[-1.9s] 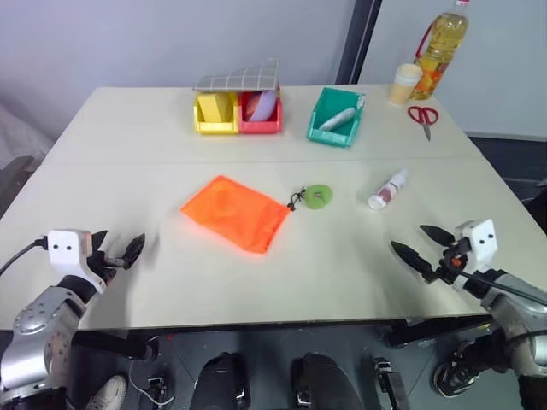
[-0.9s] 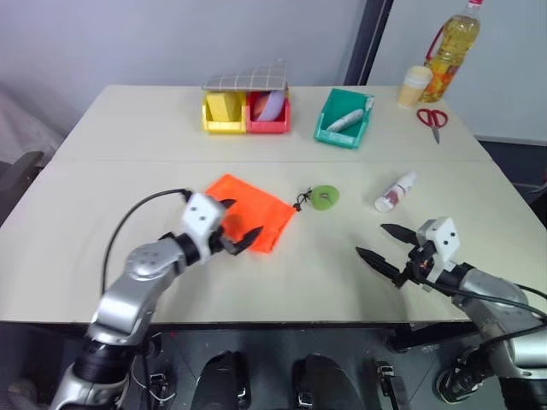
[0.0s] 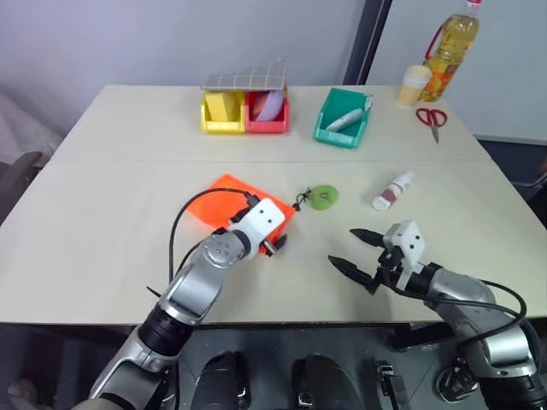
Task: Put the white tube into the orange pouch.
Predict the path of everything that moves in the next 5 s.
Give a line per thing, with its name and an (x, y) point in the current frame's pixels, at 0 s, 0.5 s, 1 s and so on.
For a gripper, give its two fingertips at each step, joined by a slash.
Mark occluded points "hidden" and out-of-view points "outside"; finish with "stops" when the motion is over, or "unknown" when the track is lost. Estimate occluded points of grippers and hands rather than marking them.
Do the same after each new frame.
orange drawstring pouch: (243, 213) (242, 211) (232, 208) stops
white tube: (394, 191) (394, 191) (394, 191) (394, 191) (393, 191) (392, 190) (390, 190) (380, 189) (329, 221) (294, 232) (268, 220)
green pull ring: (324, 197) (324, 197) (315, 199) (306, 201) stops
left gripper: (261, 218)/(287, 234) (268, 221)/(273, 225) (238, 208)/(242, 211) (243, 209)/(247, 213) (247, 208)/(251, 213) (249, 208)/(253, 212) (250, 208)/(255, 212) (251, 207)/(255, 211) (257, 204)/(259, 208) (262, 206)/(264, 209) (266, 211)/(268, 214)
right gripper: (327, 255)/(349, 230) (322, 255)/(344, 230) (323, 246)/(345, 221) (359, 208)/(391, 197) (372, 194)/(406, 191) (377, 196)/(402, 195) (382, 197)/(399, 198) (374, 197)/(391, 195) (331, 236)/(344, 223) (298, 248)/(311, 232) (273, 231)/(285, 215)

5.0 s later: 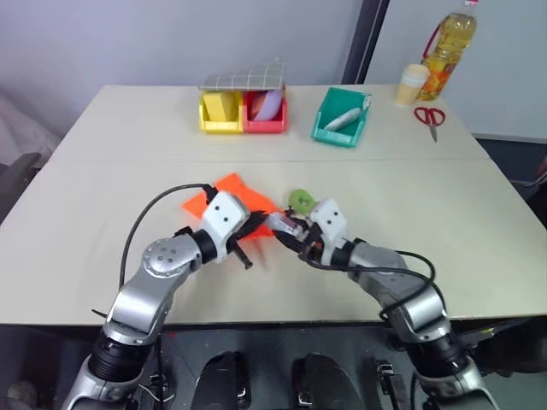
orange drawstring pouch: (235, 208) (241, 214) (244, 216) (244, 225) stops
white tube: (268, 220) (250, 219) (252, 220) hidden hidden hidden hidden hidden hidden hidden hidden
green pull ring: (303, 202) (303, 204) (303, 206) (303, 206) (303, 206) (303, 206) (313, 201) (342, 175) (338, 170) (335, 166) (328, 164)
left gripper: (266, 211)/(268, 214) (273, 221)/(276, 225) (262, 224)/(265, 227) (246, 237)/(262, 257) (225, 225)/(248, 254) (229, 225)/(251, 255) (234, 223)/(256, 253) (244, 211)/(265, 241) (262, 208)/(281, 238) (279, 205)/(296, 235) (291, 205)/(312, 228)
right gripper: (273, 231)/(285, 215) (255, 232)/(266, 216) (258, 248)/(279, 220) (299, 255)/(315, 220) (313, 221)/(331, 193) (303, 205)/(327, 191) (318, 202)/(322, 198) (350, 178)/(353, 174) (347, 174)/(349, 170) (343, 170)/(345, 166) (336, 168)/(338, 164)

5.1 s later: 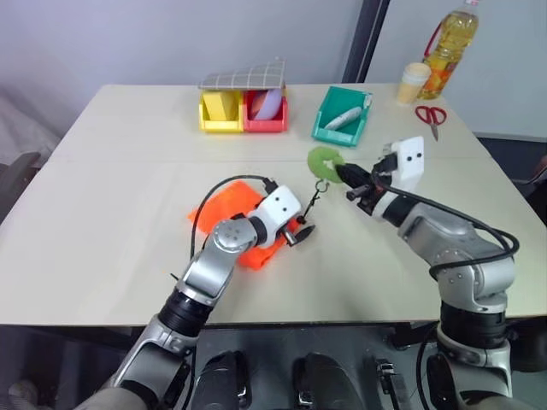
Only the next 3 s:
orange drawstring pouch: (244, 224) (244, 224) (244, 224) (244, 224) (243, 223) (235, 222) (231, 222)
green pull ring: (327, 164) (322, 167) (320, 170) (320, 169) (324, 170) (344, 171) (356, 176)
left gripper: (292, 205)/(315, 225) (298, 214)/(325, 235) (299, 218)/(326, 237) (298, 218)/(321, 235) (301, 221)/(306, 226) (279, 236)/(283, 240) (262, 249)/(266, 254)
right gripper: (334, 167)/(337, 164) (330, 169)/(332, 166) (328, 173)/(331, 169) (328, 172)/(331, 168) (332, 172)/(335, 168) (352, 173)/(355, 169) (364, 177)/(367, 173)

